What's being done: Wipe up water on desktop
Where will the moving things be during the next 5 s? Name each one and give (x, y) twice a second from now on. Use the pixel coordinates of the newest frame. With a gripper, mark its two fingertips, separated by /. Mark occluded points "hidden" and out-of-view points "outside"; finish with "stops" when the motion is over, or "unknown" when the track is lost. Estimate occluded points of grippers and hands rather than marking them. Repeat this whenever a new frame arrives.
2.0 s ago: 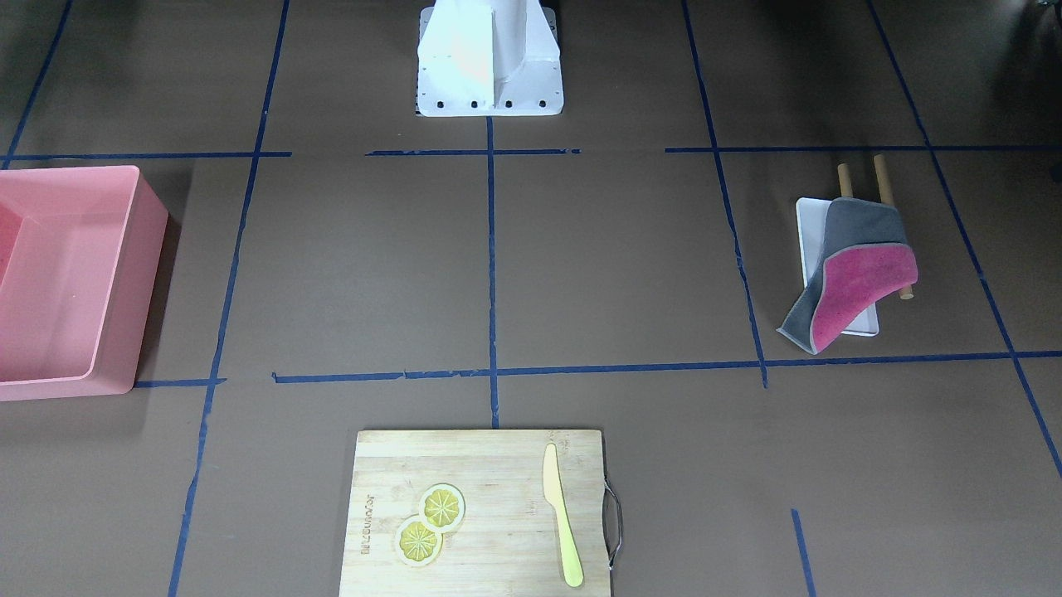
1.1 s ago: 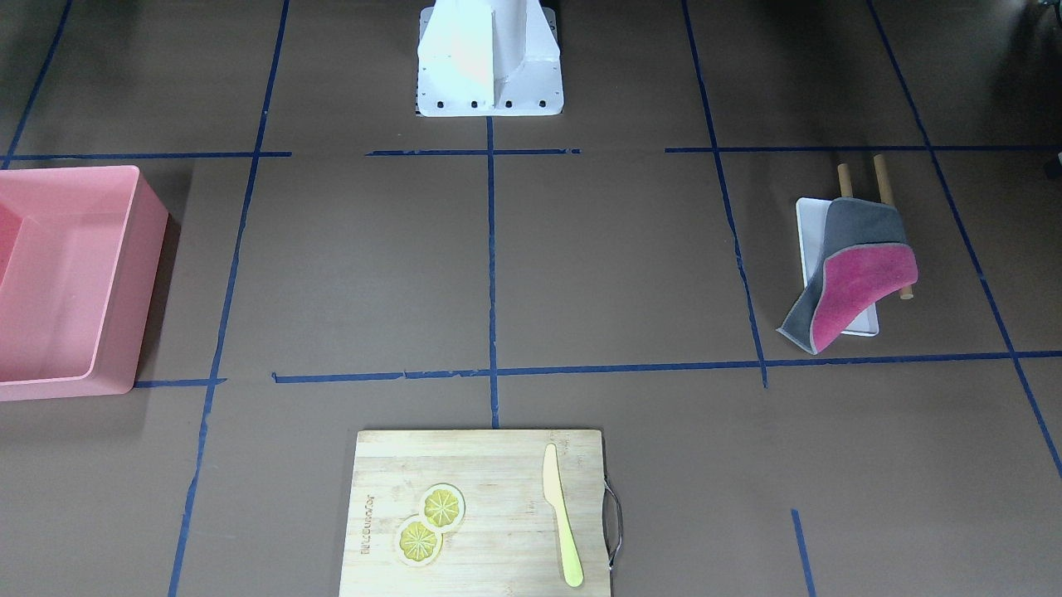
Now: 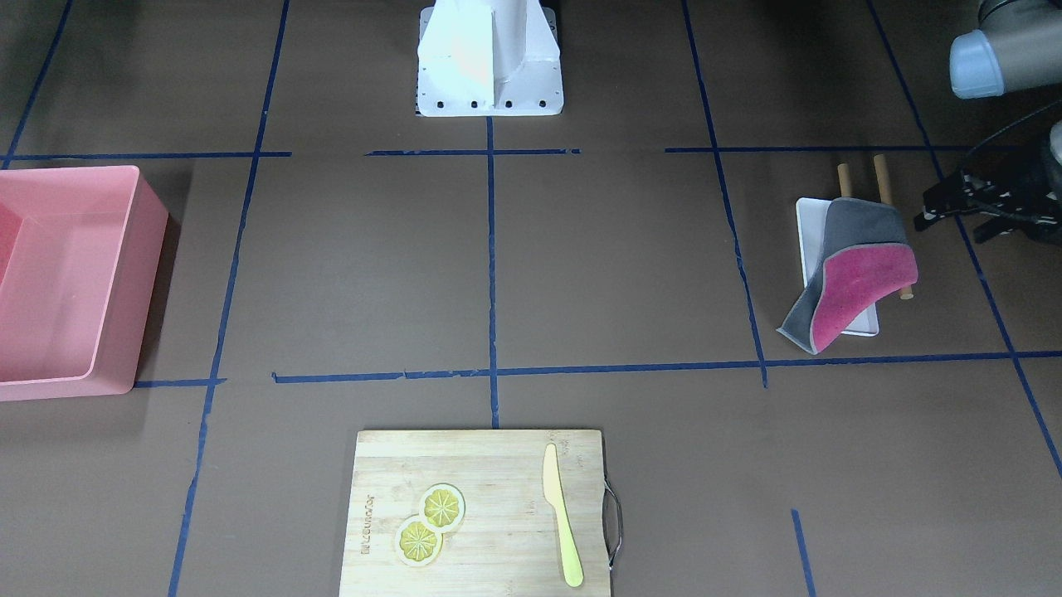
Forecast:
pink and grey cloth: (851, 272) (851, 272) (849, 273) (847, 273) (831, 267) (777, 251) (692, 229) (586, 204) (506, 187) (492, 192) (479, 198)
robot's left gripper: (974, 237)/(918, 225) (929, 253)/(878, 246) (904, 259)/(883, 255) (895, 255)/(892, 255) (892, 247)/(889, 247) (839, 223)/(837, 223) (668, 188)/(666, 188) (557, 156)/(555, 156) (510, 152)/(507, 152) (486, 160)/(484, 161) (476, 156)/(474, 157)
robot's right gripper: outside outside outside outside outside outside (86, 203)/(22, 234) (255, 199)/(195, 236) (402, 177)/(346, 215) (465, 150)/(414, 189) (486, 142)/(436, 180)

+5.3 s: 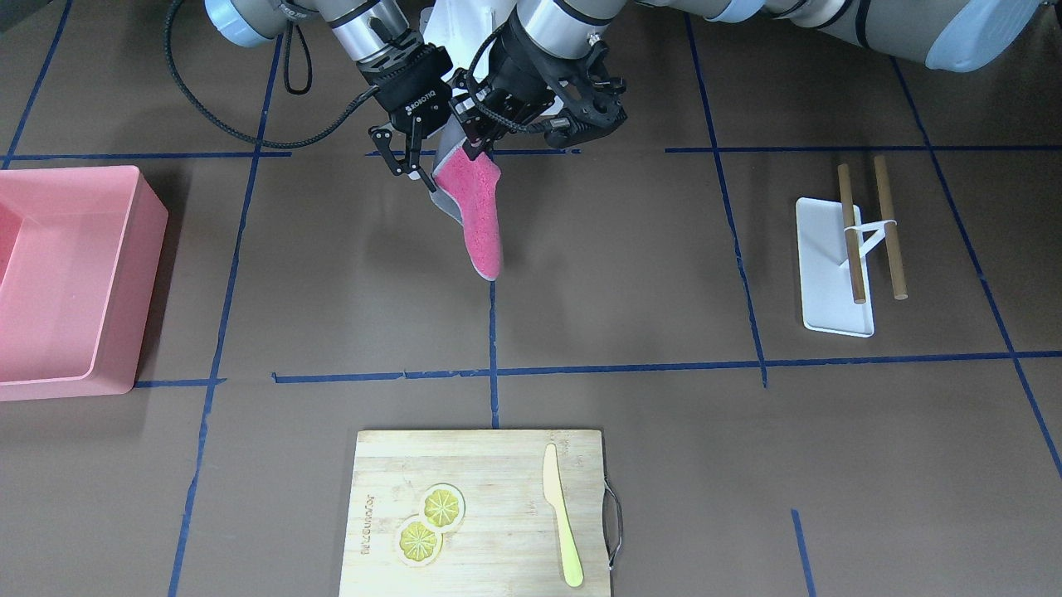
pink and grey cloth: (471, 201) (470, 198) (461, 197) (451, 196) (411, 203) (349, 216) (326, 231) (399, 249) (407, 254) (368, 249) (329, 244)
robot's left gripper: (471, 150)/(469, 151) (468, 146)/(466, 146) (467, 144)/(465, 144) (482, 141)/(453, 147) (537, 151)/(487, 159) (617, 180)/(569, 186) (700, 207)/(653, 213) (788, 220)/(739, 223) (851, 228)/(799, 230) (878, 230)/(822, 232) (901, 232)/(842, 232)
robot's right gripper: (487, 152)/(435, 188) (483, 164)/(433, 195) (470, 180)/(453, 189) (452, 189)/(450, 190) (402, 184)/(399, 185) (315, 189)/(312, 190) (312, 214)/(310, 214) (424, 231)/(422, 231) (387, 233)/(384, 233) (280, 225)/(278, 225) (332, 219)/(330, 219)

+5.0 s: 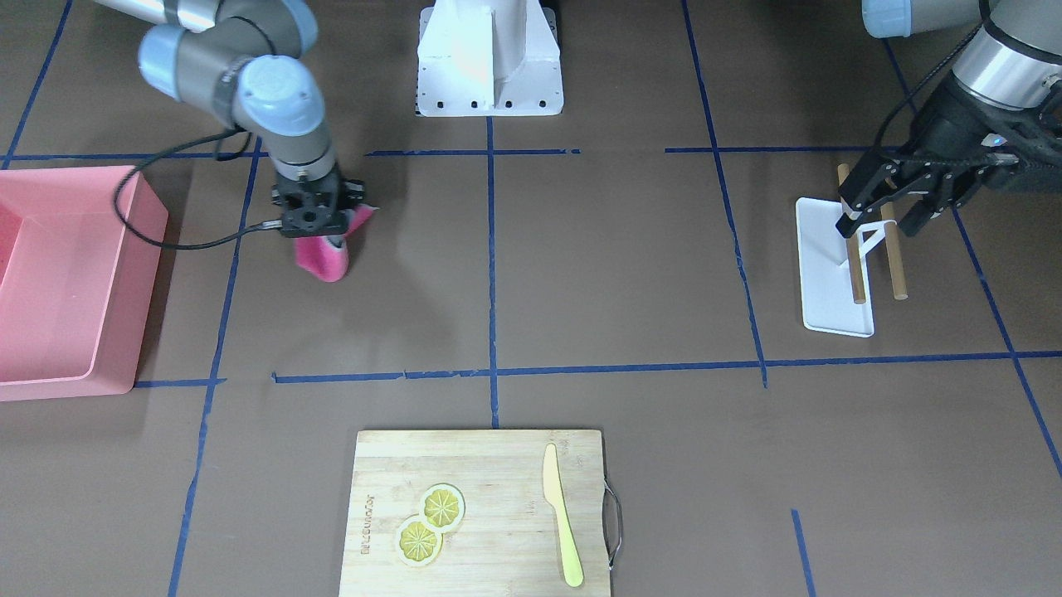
pink and grey cloth: (329, 244) (384, 246) (396, 244) (302, 232) (172, 219) (67, 218) (31, 237) (24, 249) (50, 258) (68, 269) (68, 269)
robot's left gripper: (901, 232)/(842, 232) (905, 232)/(846, 232) (906, 232)/(847, 232) (908, 231)/(849, 232) (945, 231)/(883, 231) (975, 230)/(910, 228) (976, 228)/(910, 226) (977, 228)/(910, 227) (982, 228)/(915, 226) outside/(987, 225) outside
robot's right gripper: (332, 219)/(330, 219) (443, 214)/(441, 214) (391, 224)/(389, 224) (269, 219)/(266, 219) (161, 200)/(158, 200) outside outside outside (27, 222)/outside outside outside

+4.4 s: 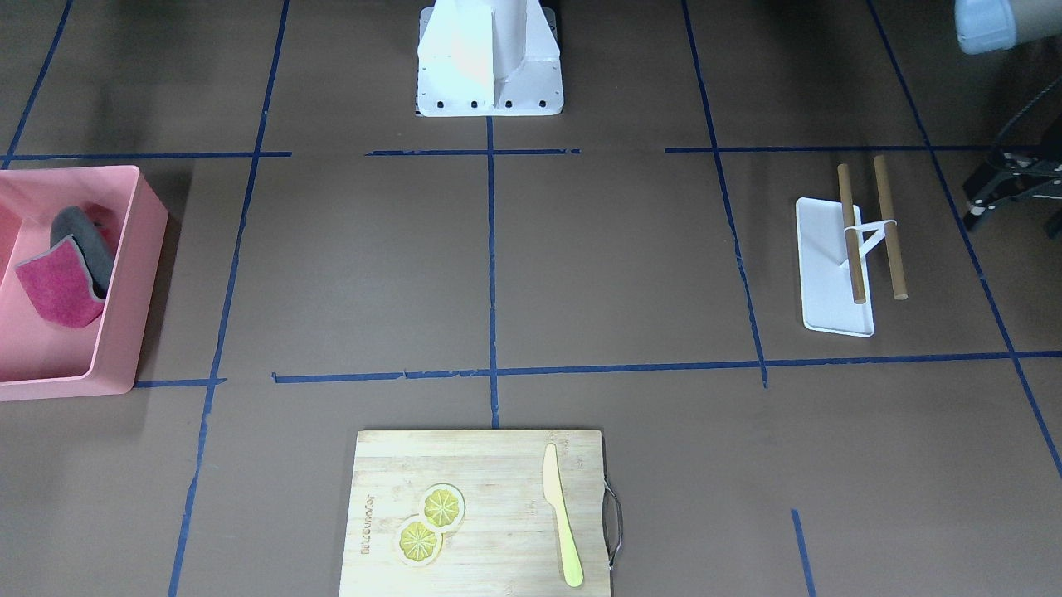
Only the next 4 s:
robot's left gripper: (1045, 234)/(970, 227) outside outside outside outside outside outside outside outside

